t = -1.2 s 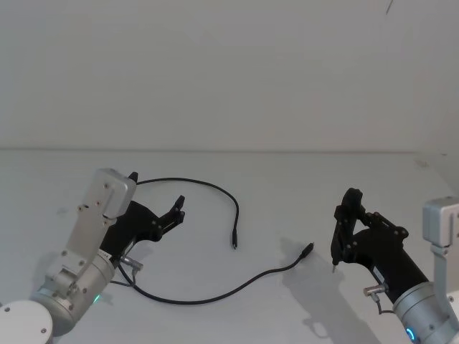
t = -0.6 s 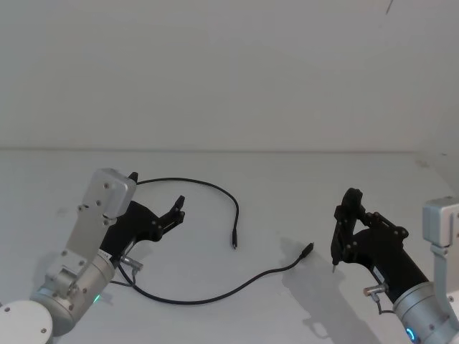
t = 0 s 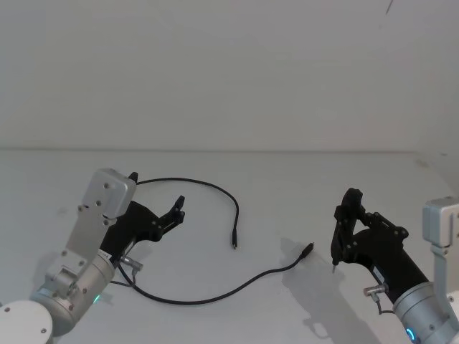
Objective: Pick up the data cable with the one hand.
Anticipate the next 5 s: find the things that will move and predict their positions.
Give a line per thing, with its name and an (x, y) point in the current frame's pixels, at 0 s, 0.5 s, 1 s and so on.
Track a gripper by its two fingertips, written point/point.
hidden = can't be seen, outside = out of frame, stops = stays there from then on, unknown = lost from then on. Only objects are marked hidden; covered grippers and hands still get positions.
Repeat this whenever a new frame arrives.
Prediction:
black voltage tester pen: (344, 226) (344, 229) (344, 229) (344, 229) (344, 229) (344, 229) (344, 229) (344, 229) (346, 224) (355, 195) (363, 166)
robot's left gripper: (138, 175)/(183, 200) (145, 178)/(188, 205) (164, 195)/(202, 228) (198, 222)/(228, 261) (238, 245)/(264, 286) (248, 252)/(276, 290) (257, 258)/(284, 293) (267, 265)/(283, 286) (272, 273)/(276, 278) (274, 270)/(276, 273) (272, 252)/(274, 255)
robot's right gripper: (340, 209)/(354, 206) (340, 209)/(354, 206) (340, 209)/(354, 206) (340, 209)/(354, 206) (340, 209)/(354, 206) (340, 209)/(354, 206) (340, 209)/(354, 206) (340, 209)/(354, 206) (340, 209)/(354, 206) (350, 184)/(365, 181) (367, 136)/(382, 133)

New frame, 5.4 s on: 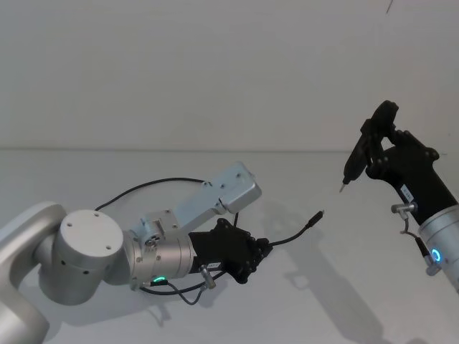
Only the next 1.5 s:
black voltage tester pen: (370, 143) (362, 150) (357, 156) (352, 162)
robot's right gripper: (370, 122)/(384, 121) (363, 129)/(376, 128) (358, 134)/(371, 134) (353, 137)/(366, 137)

